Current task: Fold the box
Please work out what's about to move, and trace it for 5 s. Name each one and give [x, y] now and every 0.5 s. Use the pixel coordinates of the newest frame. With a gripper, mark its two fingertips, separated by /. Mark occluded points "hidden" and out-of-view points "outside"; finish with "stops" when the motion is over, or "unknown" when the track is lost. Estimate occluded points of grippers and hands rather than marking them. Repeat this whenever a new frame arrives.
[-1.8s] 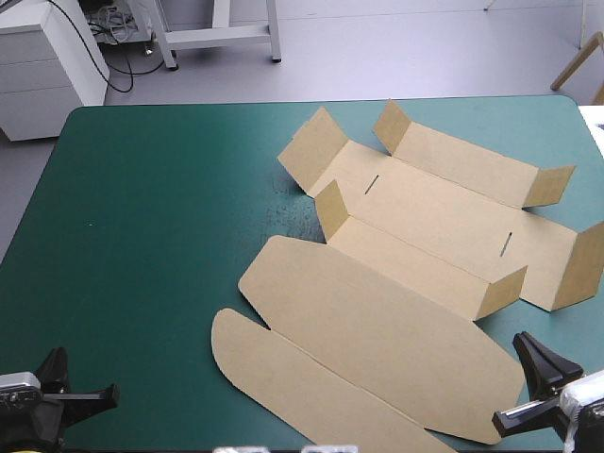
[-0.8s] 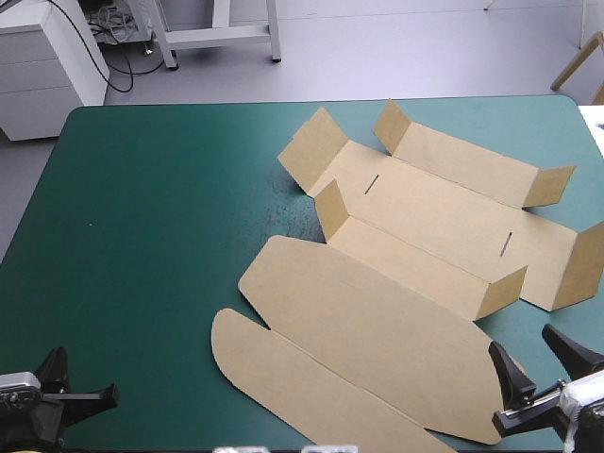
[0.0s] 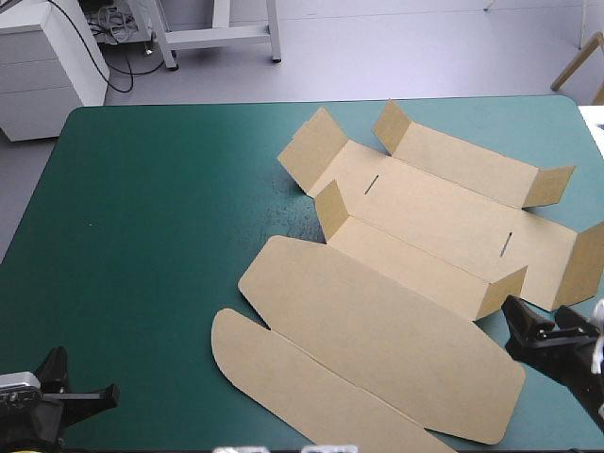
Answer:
brown cardboard box: [401, 276] [401, 276] [401, 276] [401, 276] [394, 281] [384, 287] [344, 294] [318, 288] [294, 288] stops
right gripper: [509, 298]/[563, 308] [501, 298]/[521, 275] [489, 284]/[528, 300] [483, 283]/[519, 306] [481, 276]/[503, 289] [478, 267]/[484, 269] [400, 230]/[404, 227] [344, 206]/[345, 201] [304, 207]/[305, 201] [299, 206]/[300, 200] [303, 184]/[315, 168]

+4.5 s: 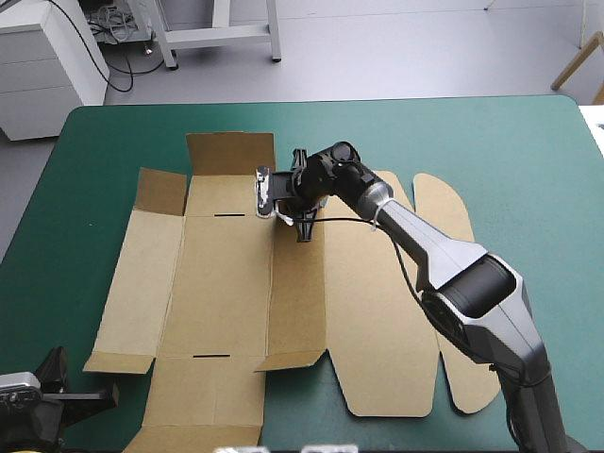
left gripper: [55, 348]/[62, 347] [55, 348]/[62, 347] [55, 348]/[62, 347] [46, 349]/[72, 344] [27, 347]/[87, 335] [15, 319]/[75, 306] [9, 261]/[64, 255] [34, 251]/[82, 249] [57, 280]/[100, 272] [80, 309]/[118, 295] [105, 320]/[139, 309]
right gripper: [298, 208]/[299, 202] [303, 186]/[314, 170] [327, 164]/[352, 145] [396, 171]/[437, 159] [453, 229]/[502, 219] [480, 283]/[521, 278] [494, 315]/[511, 311] [498, 328]/[505, 325] stops

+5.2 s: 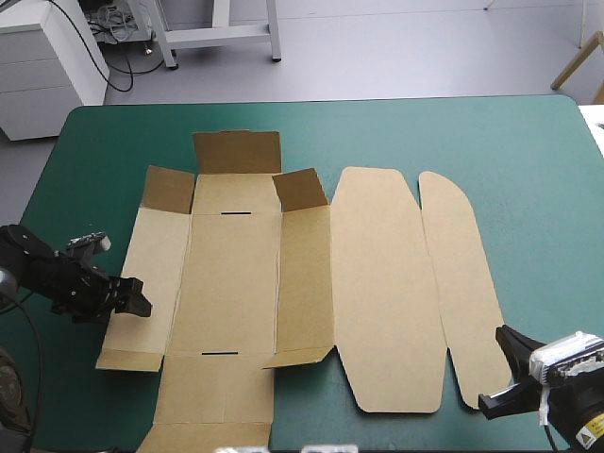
brown cardboard box: [301, 284] [314, 283] [317, 284] [319, 285] [322, 287] [325, 289] [327, 290] [327, 290] [327, 290] [331, 290] [332, 290]
left gripper: [117, 322]/[149, 313] [133, 314]/[140, 313] [136, 307]/[143, 306] [136, 298]/[146, 297] [120, 273]/[141, 269] [104, 247]/[137, 241] [94, 233]/[136, 224] [117, 269]/[155, 261] [149, 271]/[183, 264] [175, 280]/[213, 273] [181, 292]/[210, 288]

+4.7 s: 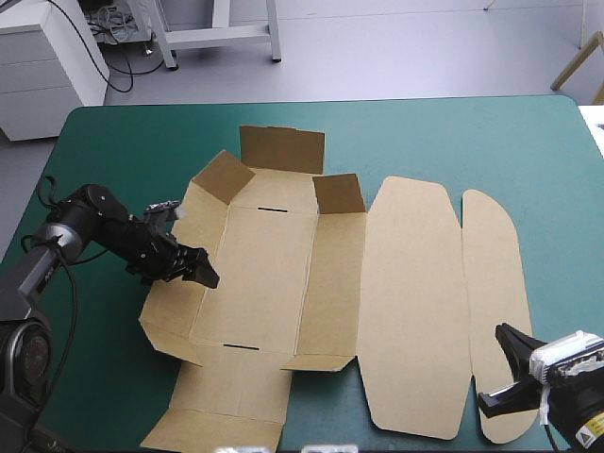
brown cardboard box: [331, 290] [333, 290] [331, 289] [315, 287] [312, 298] [323, 304] [322, 306] [321, 309] [320, 310] [320, 311] [326, 310]
left gripper: [179, 288]/[217, 284] [183, 295]/[204, 292] [182, 293]/[189, 291] [179, 246]/[185, 246] [232, 191]/[235, 195] [265, 185]/[266, 192] [265, 192]/[266, 199] [265, 199]/[266, 205] [265, 203]/[266, 210] [268, 202]/[269, 209] [273, 197]/[274, 203]
right gripper: [498, 327]/[505, 324] [498, 327]/[505, 324] [498, 327]/[505, 324] [498, 327]/[505, 324] [498, 327]/[505, 324] [498, 327]/[505, 324] [492, 329]/[510, 322] [485, 331]/[516, 320] [476, 333]/[522, 317] [468, 333]/[526, 314] [468, 332]/[526, 314]

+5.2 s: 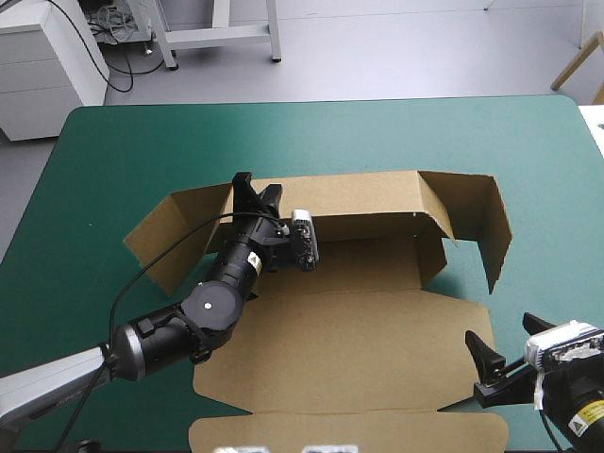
brown cardboard box: [329, 309] [321, 319] [315, 319] [315, 319] [313, 318] [312, 316] [312, 316] [310, 317] [306, 318] stops
left gripper: [275, 193]/[276, 200] [272, 205]/[273, 212] [267, 206]/[268, 212] [267, 206]/[268, 212] [266, 205]/[267, 211] [262, 203]/[263, 210] stops
right gripper: [468, 332]/[526, 314] [466, 304]/[524, 293] [444, 212]/[474, 215] [437, 194]/[444, 190] [434, 195]/[441, 192] [449, 122]/[454, 120] [424, 152]/[429, 149] [428, 193]/[434, 190] [436, 222]/[441, 219] [419, 249]/[421, 243] [398, 268]/[400, 261]

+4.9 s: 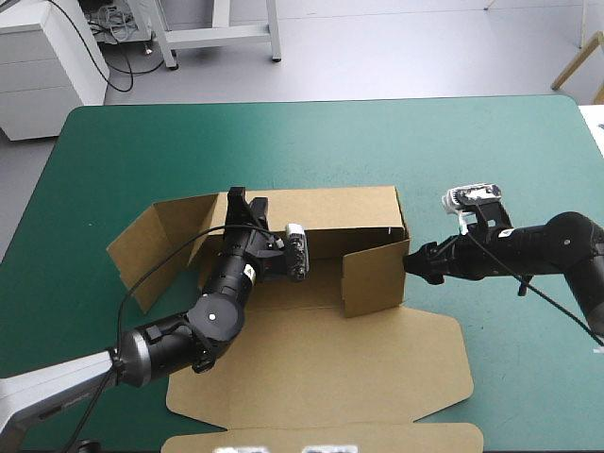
brown cardboard box: [302, 319] [303, 318] [301, 318] [297, 318] [293, 317] [297, 310] [315, 293] [332, 275] [338, 269] [336, 271] [334, 273]
left gripper: [261, 203]/[262, 210] [261, 203]/[262, 210] [260, 203]/[261, 210] [257, 196]/[258, 217] [254, 189]/[255, 225] [251, 184]/[252, 229] [247, 183]/[249, 229] [244, 182]/[246, 229] [206, 187]/[207, 231] [146, 196]/[143, 234] [86, 206]/[80, 237]
right gripper: [403, 267]/[405, 260] [379, 272]/[379, 265] [362, 265]/[364, 258] [366, 260]/[374, 253] [370, 254]/[383, 247] [378, 242]/[393, 235] [391, 219]/[403, 214] [404, 196]/[412, 192] [409, 188]/[416, 185] stops

